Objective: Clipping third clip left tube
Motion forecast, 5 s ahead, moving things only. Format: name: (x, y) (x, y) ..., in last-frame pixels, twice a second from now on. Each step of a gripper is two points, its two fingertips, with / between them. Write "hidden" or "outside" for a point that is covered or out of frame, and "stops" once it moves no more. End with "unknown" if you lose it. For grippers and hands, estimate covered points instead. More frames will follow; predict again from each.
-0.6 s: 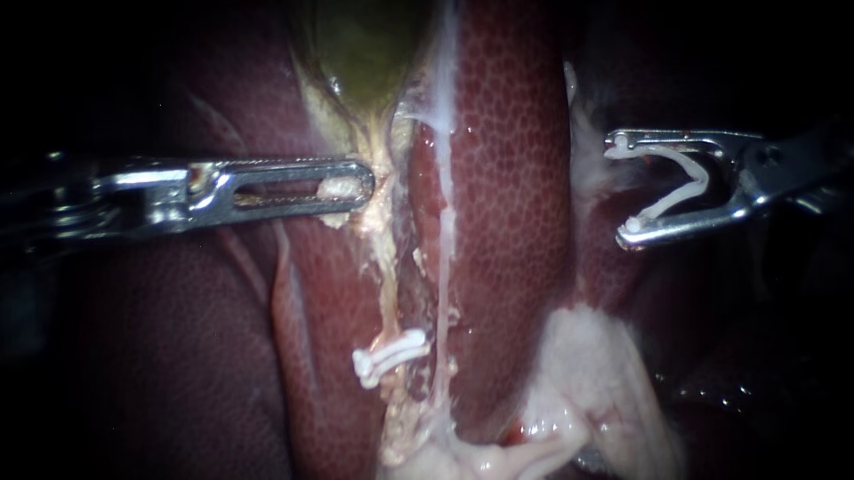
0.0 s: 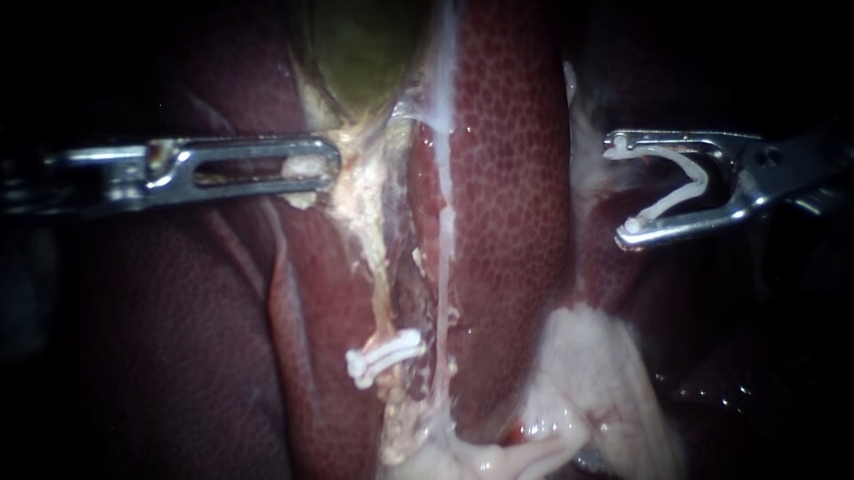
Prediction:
white surgical clip: (664, 183) (628, 197) (592, 212) (538, 238) (411, 305) (376, 303) (358, 302) (341, 302) (323, 301) stops
yellowish duct with clips: (375, 269) (358, 266) (342, 263) (328, 260) (330, 261) (324, 263) (316, 263) (307, 264) (299, 264) (307, 264) (316, 264)
left gripper: (339, 155)/(338, 169) (317, 143)/(316, 158) (295, 132)/(294, 146) (278, 123)/(277, 138) (282, 125)/(280, 140) (283, 127)/(282, 141) stops
right gripper: (607, 139)/(619, 240) (572, 153)/(582, 253) (538, 168)/(545, 267) (486, 194)/(491, 290) (364, 265)/(370, 355) (336, 263)/(338, 348) (316, 264)/(320, 348) (295, 265)/(302, 348) (275, 267)/(284, 348) (273, 269)/(283, 344) (270, 271)/(282, 341)

